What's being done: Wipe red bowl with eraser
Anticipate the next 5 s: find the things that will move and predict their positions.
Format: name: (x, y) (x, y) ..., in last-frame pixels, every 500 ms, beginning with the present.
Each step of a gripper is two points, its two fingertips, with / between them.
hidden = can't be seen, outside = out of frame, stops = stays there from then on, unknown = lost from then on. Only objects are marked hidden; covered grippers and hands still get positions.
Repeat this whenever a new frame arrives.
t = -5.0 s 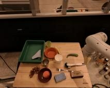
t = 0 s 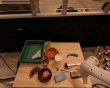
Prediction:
brown and black eraser: (77, 74) (77, 74) (77, 74) (77, 74) (77, 74) (77, 74) (77, 74) (77, 75) (77, 76) (76, 75) (75, 73)
robot's right gripper: (85, 83)/(76, 70) (85, 82)/(76, 70) (85, 82)/(75, 70) (85, 82)/(75, 71) (85, 82)/(75, 71) (85, 82)/(75, 72) (83, 81)/(74, 71) (81, 79)/(76, 72) (79, 76)/(79, 75) (79, 75)/(78, 74) (76, 72)/(75, 72)

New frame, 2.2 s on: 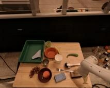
brown and black eraser: (77, 74) (77, 74) (77, 75) (77, 75) (77, 76) (76, 74) (74, 72) (72, 70) (70, 68) (68, 66) (66, 64)
robot's right gripper: (85, 82)/(75, 71) (84, 82)/(74, 71) (83, 81)/(74, 71) (80, 78)/(77, 73) (79, 75)/(79, 75) (78, 74)/(78, 73) (75, 71)/(74, 70) (72, 66)/(71, 66) (70, 61)/(70, 61) (68, 59)/(68, 58) (66, 56)/(65, 56)

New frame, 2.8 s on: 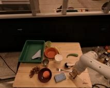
brown and black eraser: (75, 73) (73, 71) (71, 69) (69, 67) (67, 65) (65, 63) (63, 61) (61, 58) (59, 56) (57, 54) (55, 52)
robot's right gripper: (76, 72)/(75, 72) (73, 68)/(72, 68) (70, 64)/(70, 63) (70, 59)/(69, 59) (67, 57)/(66, 56) (64, 55)/(63, 55) (61, 53)/(60, 53) (58, 52)/(57, 52) (55, 52)/(54, 52) stops

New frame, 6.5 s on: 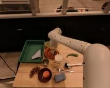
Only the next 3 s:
brown and black eraser: (53, 51) (53, 51) (52, 51) (51, 51) (48, 53) (50, 55) (52, 56)
robot's right gripper: (53, 50)/(52, 50) (54, 51)/(53, 51) (55, 51)/(54, 50) (51, 50)/(51, 50) (48, 52)/(47, 52) (49, 55)/(48, 55) (53, 54)/(53, 54)

